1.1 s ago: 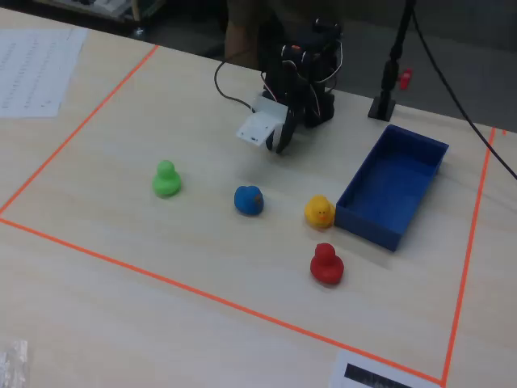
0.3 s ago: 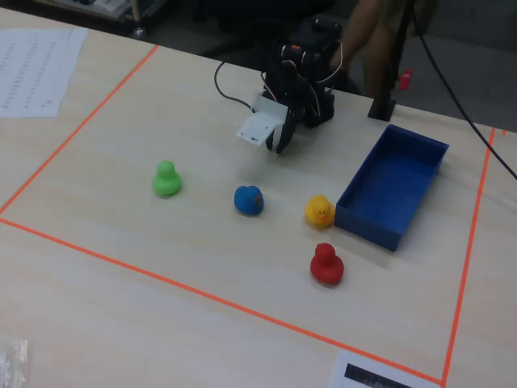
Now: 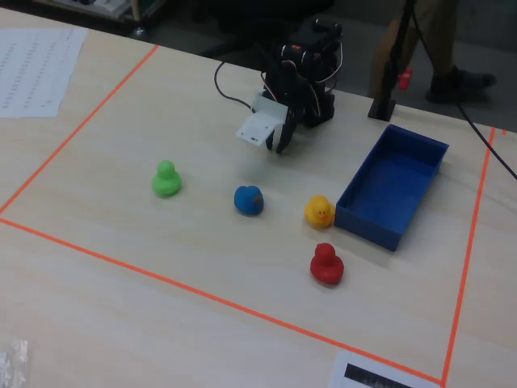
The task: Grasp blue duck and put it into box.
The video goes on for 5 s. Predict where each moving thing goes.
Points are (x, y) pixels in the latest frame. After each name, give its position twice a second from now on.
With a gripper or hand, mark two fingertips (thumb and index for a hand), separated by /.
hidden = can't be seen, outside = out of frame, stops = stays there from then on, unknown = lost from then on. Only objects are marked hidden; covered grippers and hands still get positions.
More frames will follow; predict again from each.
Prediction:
blue rubber duck: (249, 200) (249, 200) (249, 200) (249, 200) (249, 200) (249, 200) (249, 200) (253, 196) (265, 186) (274, 178) hidden
gripper: (272, 151)/(275, 153) (272, 151)/(275, 153) (272, 151)/(275, 153) (272, 151)/(273, 151) (234, 153)/(255, 164) (228, 180)/(248, 191) (238, 187)/(258, 197) (243, 193)/(262, 203) (249, 197)/(254, 200) (297, 170)/(301, 172) (392, 160)/(399, 162)

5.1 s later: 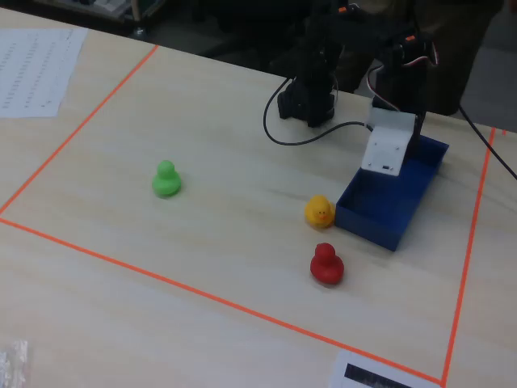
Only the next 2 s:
human hand: outside (472, 53)/(480, 73) (474, 55)/(480, 74) (463, 52)/(466, 68) (452, 48)/(458, 65)
gripper: (394, 159)/(401, 160) (358, 164)/(377, 168) (247, 152)/(247, 152) (269, 155)/(269, 155) (268, 150)/(269, 150)

